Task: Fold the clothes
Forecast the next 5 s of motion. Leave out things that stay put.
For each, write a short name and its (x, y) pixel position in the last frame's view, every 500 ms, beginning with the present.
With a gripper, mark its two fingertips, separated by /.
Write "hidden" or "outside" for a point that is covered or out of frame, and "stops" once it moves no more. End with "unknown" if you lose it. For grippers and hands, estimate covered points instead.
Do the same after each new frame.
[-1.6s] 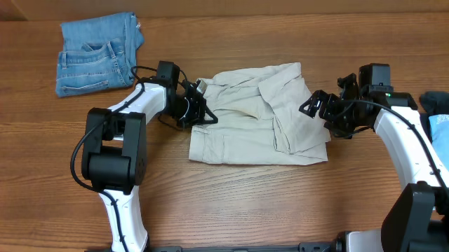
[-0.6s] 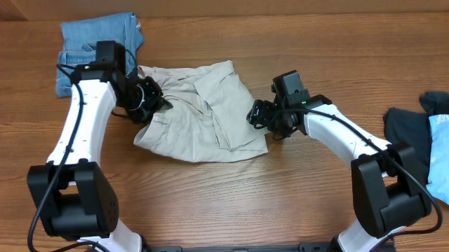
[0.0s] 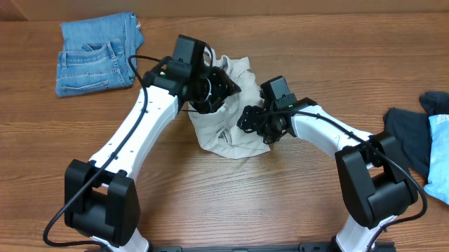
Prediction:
beige shorts: (228, 110) (234, 111) (241, 111) (247, 112) (251, 113) (255, 113) (256, 113) (259, 112) stops
robot's left gripper: (229, 100)/(240, 89) (234, 103)/(246, 93) (243, 103)/(254, 93) (248, 108)/(263, 100) (271, 112)/(301, 110) (128, 102)/(159, 74) (134, 114)/(164, 88) (135, 114)/(164, 88) (135, 113)/(165, 87) (137, 113)/(167, 88) (143, 110)/(174, 86)
robot's right gripper: (239, 126)/(260, 133) (305, 91)/(326, 108) (260, 115)/(281, 125) (316, 86)/(339, 107) (342, 88)/(361, 112) (273, 94)/(273, 94) (252, 128)/(252, 128) (285, 124)/(285, 124) (273, 136)/(274, 137) (308, 85)/(309, 86) (247, 84)/(248, 85)

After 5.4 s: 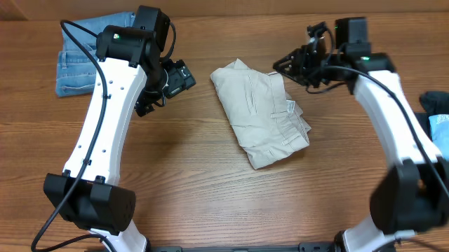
beige shorts: (262, 113) (263, 115) (264, 115) (264, 115) (264, 115) (264, 115) (265, 115) (268, 113) (226, 69) (155, 38) (95, 45)
robot's left gripper: (154, 108)/(187, 88) (152, 109)/(185, 89) (152, 109)/(185, 89) (152, 109)/(185, 89) (153, 108)/(186, 89) (180, 103)/(215, 92) (230, 136)/(256, 125) (248, 117)/(256, 112) (219, 77)/(221, 76) (145, 23)/(148, 21) (83, 43)/(85, 41)
robot's right gripper: (274, 70)/(277, 72) (266, 139)/(272, 144) (274, 115)/(280, 118) (254, 156)/(258, 159) (236, 79)/(248, 83) (280, 57)/(303, 66) (311, 78)/(337, 93) (311, 82)/(337, 96) (311, 85)/(337, 99) (312, 85)/(339, 99) (311, 91)/(338, 104)

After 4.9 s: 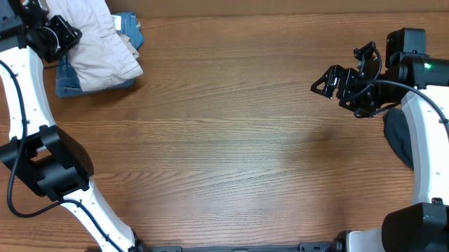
beige shorts: (95, 42) (98, 55) (99, 58) (100, 60) (101, 64) (102, 66) (103, 64) stops
robot's left gripper: (77, 36)/(79, 34) (79, 80)/(102, 59) (41, 40)/(55, 25) (76, 50)/(76, 50) (66, 17)/(66, 17) (115, 49)/(115, 49) (62, 9)/(62, 9) (89, 58)/(89, 58) (81, 40)/(81, 40) (113, 67)/(113, 67) (67, 16)/(69, 15)
robot's right gripper: (311, 90)/(338, 103) (311, 93)/(338, 107) (311, 94)/(338, 107) (310, 98)/(338, 112) (310, 102)/(338, 116) stops

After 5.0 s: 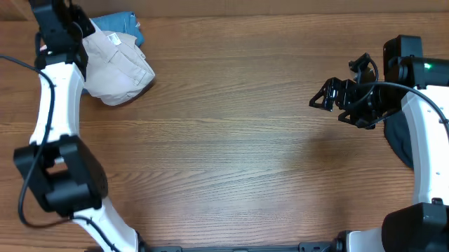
robot's left gripper: (67, 16)/(69, 15) (65, 52)/(66, 52) (83, 17)/(84, 17) (76, 49)/(88, 45) (32, 33)/(63, 21) (84, 48)/(90, 47) (66, 3)/(68, 3) (117, 52)/(120, 51) (70, 10)/(110, 6) (86, 45)/(135, 54) (129, 143)/(177, 187)
robot's right gripper: (310, 104)/(338, 118) (309, 109)/(338, 123) (309, 108)/(338, 122) (310, 107)/(338, 121) (309, 108)/(338, 122) (309, 108)/(338, 122) (309, 108)/(338, 122) (309, 111)/(338, 125) (306, 100)/(332, 114) (315, 111)/(345, 118) (329, 165)/(368, 163)

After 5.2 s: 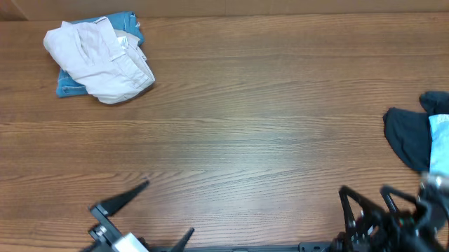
robot's left gripper: (148, 177)/(190, 222) (162, 178)/(196, 215) (163, 178)/(196, 215) (163, 178)/(196, 215) (163, 178)/(196, 215) (163, 178)/(196, 215) (163, 178)/(196, 215) (163, 178)/(196, 215) (163, 178)/(196, 215) (143, 145)/(180, 162) (128, 146)/(163, 146)
robot's right gripper: (336, 186)/(377, 186) (351, 206)/(397, 204) (348, 211)/(393, 211) (350, 206)/(395, 210) (333, 157)/(374, 154) (316, 146)/(355, 136) (312, 145)/(349, 133) (313, 146)/(349, 139) stops

